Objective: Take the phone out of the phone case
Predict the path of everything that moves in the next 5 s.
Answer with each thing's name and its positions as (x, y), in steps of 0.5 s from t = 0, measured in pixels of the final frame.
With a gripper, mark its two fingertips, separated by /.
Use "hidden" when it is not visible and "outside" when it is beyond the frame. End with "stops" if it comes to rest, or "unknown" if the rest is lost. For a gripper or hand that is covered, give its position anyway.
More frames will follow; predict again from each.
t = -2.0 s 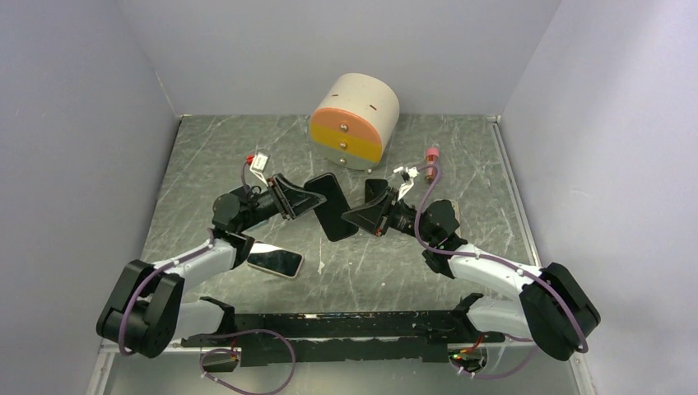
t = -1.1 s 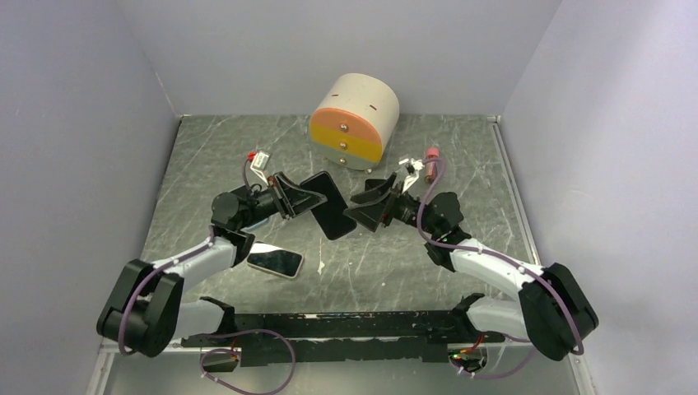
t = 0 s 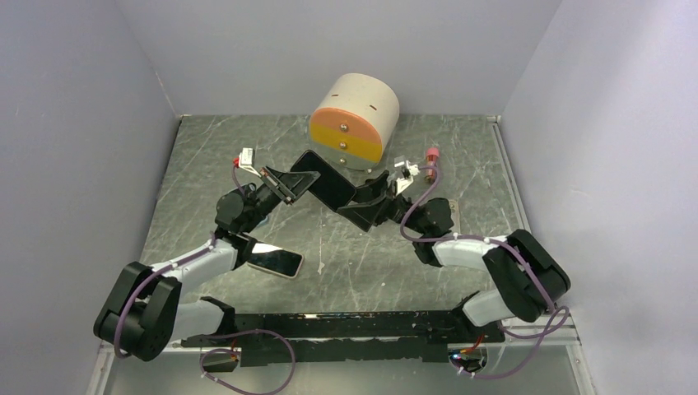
black phone case: (324, 181) (326, 181) (328, 181) (329, 182) (334, 191) (328, 201) (324, 208) (322, 214) (320, 221) (318, 225) (315, 226)
purple-edged phone: (324, 181) (326, 181) (328, 181) (329, 182) (334, 191) (328, 201) (324, 208) (322, 214) (320, 221) (318, 225) (315, 226)
robot's left gripper: (318, 173)/(318, 172) (320, 172)/(320, 171) (324, 173)/(324, 173) (326, 174)/(327, 175) (330, 187)/(331, 187) (323, 197)/(325, 197) (321, 208)/(323, 209) (318, 215)/(319, 217) (318, 218)/(319, 220) (318, 223)/(318, 226) (313, 222)/(314, 224)
robot's right gripper: (337, 209)/(341, 193) (333, 212)/(335, 199) (334, 212)/(335, 209) (335, 212)/(336, 207) (342, 207)/(342, 206) (348, 218)/(350, 212) (348, 243)/(350, 225) (343, 241)/(342, 225) (340, 246)/(337, 236) stops

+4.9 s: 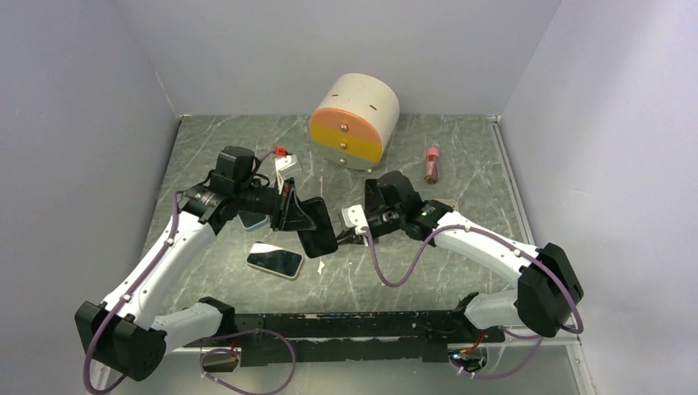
black phone case: (316, 227) (313, 226) (314, 228) (314, 228) (314, 228) (313, 226) (317, 223) (312, 211) (313, 198) (320, 197) (321, 198)
purple-edged phone: (316, 227) (313, 226) (314, 228) (314, 228) (314, 228) (313, 226) (317, 223) (312, 211) (313, 198) (320, 197) (321, 198)
robot's left gripper: (315, 223)/(316, 225) (312, 222)/(313, 225) (313, 223)/(314, 226) (314, 225)/(315, 227) (314, 225)/(314, 227) (314, 225)/(314, 227) (317, 221)/(318, 223) (309, 206)/(311, 207) (309, 194)/(310, 195) (315, 194)/(316, 194) (318, 194)/(319, 194)
robot's right gripper: (337, 244)/(335, 241) (335, 253)/(329, 237) (332, 249)/(329, 242) (333, 248)/(330, 241) (333, 243)/(331, 237) (333, 241)/(331, 237) (335, 233)/(335, 220) (345, 219)/(362, 194) (344, 211)/(357, 200) (347, 208)/(353, 199) (351, 204)/(358, 196)

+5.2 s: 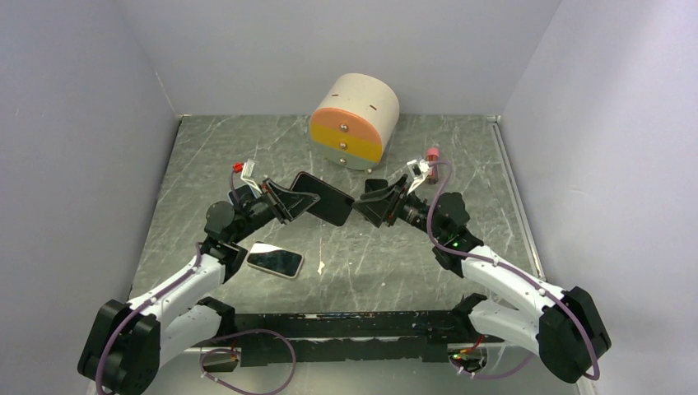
black phone case: (322, 199) (322, 200) (321, 198) (324, 200) (328, 200) (330, 201) (332, 196) (336, 184) (336, 182) (335, 183) (332, 187)
purple-edged phone: (322, 199) (322, 200) (321, 198) (324, 200) (328, 200) (330, 201) (332, 196) (336, 184) (336, 182) (335, 183) (332, 187)
robot's left gripper: (318, 194)/(318, 195) (318, 195)/(319, 196) (318, 193)/(318, 194) (321, 195)/(321, 196) (327, 195)/(327, 196) (333, 197)/(333, 198) (319, 194)/(328, 199) (319, 200)/(328, 204) (325, 204)/(332, 208) (326, 201)/(332, 206) (329, 194)/(333, 198)
robot's right gripper: (353, 203)/(361, 195) (351, 206)/(355, 200) (349, 204)/(353, 198) (346, 208)/(347, 203) (342, 214)/(343, 210) (340, 216)/(341, 214) (342, 207)/(342, 207) (343, 198)/(343, 197) (342, 196)/(343, 195) (342, 196)/(342, 196) (339, 201)/(339, 201)

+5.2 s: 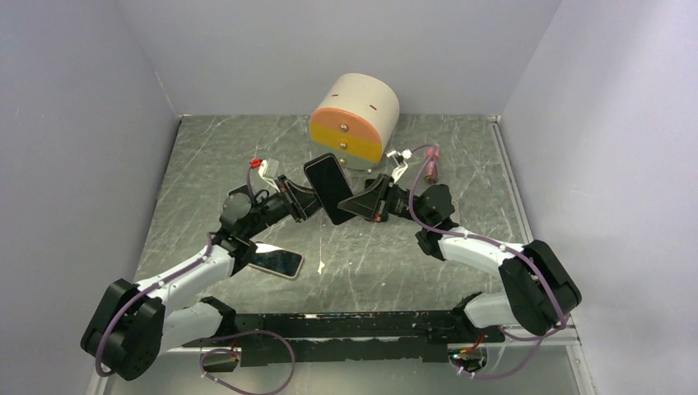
black phone case: (330, 189) (314, 180) (312, 185) (316, 197) (318, 203) stops
purple-edged phone: (330, 189) (333, 200) (362, 200) (402, 195) (406, 200) (400, 197) (387, 198) (372, 201) (367, 198) (376, 193) (373, 195)
black phone: (376, 200) (376, 200) (376, 200) (376, 200) (376, 200) (376, 200) (365, 201) (351, 203) stops
robot's left gripper: (329, 193)/(331, 194) (316, 185)/(317, 185) (304, 193)/(306, 193) (312, 206)/(314, 206) (317, 211)/(318, 211) stops
robot's right gripper: (338, 204)/(338, 204) (339, 214)/(340, 214) (365, 212)/(365, 212) (404, 203)/(406, 203) (408, 212)/(409, 212) (401, 205)/(402, 206) (387, 206)/(388, 207) (373, 210)/(374, 210) (371, 206)/(372, 207) stops

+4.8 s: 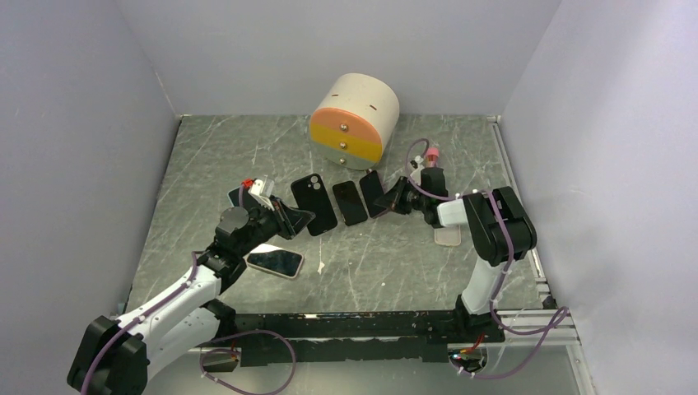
purple-edged phone: (373, 194) (374, 197) (375, 199) (367, 200) (362, 201) stops
black phone: (350, 203) (350, 203) (350, 203) (343, 201) (339, 201) stops
robot's right gripper: (376, 203)/(377, 203) (373, 207)/(380, 209) (375, 200)/(389, 202) (360, 207)/(374, 208) (364, 199)/(381, 201) (362, 191)/(381, 194) (355, 191)/(373, 191) (353, 192)/(371, 191) (337, 199)/(353, 190) (329, 204)/(340, 196) (328, 202)/(331, 200)

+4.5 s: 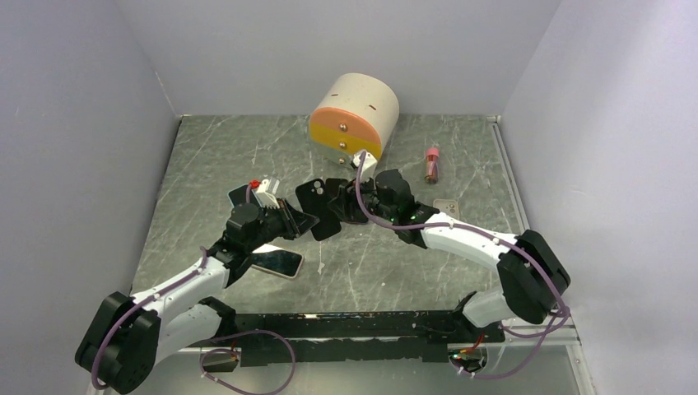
black phone case: (318, 210) (323, 214) (335, 218) (371, 222) (407, 225) (418, 224) stops
robot's left gripper: (316, 218)/(317, 218) (318, 219)/(320, 219) (312, 217)/(321, 218) (288, 214)/(307, 213) (270, 216)/(295, 212) (266, 218)/(292, 213) (268, 219)/(294, 213) (263, 225)/(288, 214) (250, 255)/(273, 233) (250, 270)/(269, 245) (254, 266)/(270, 240)
robot's right gripper: (328, 204)/(340, 195) (328, 202)/(332, 199) (342, 207)/(343, 207) (401, 207)/(402, 207) (425, 220)/(426, 221) (434, 221)/(435, 221) (432, 216)/(440, 217) (388, 204)/(412, 198) (356, 227)/(378, 211) (361, 234)/(383, 217) (363, 227)/(389, 211)

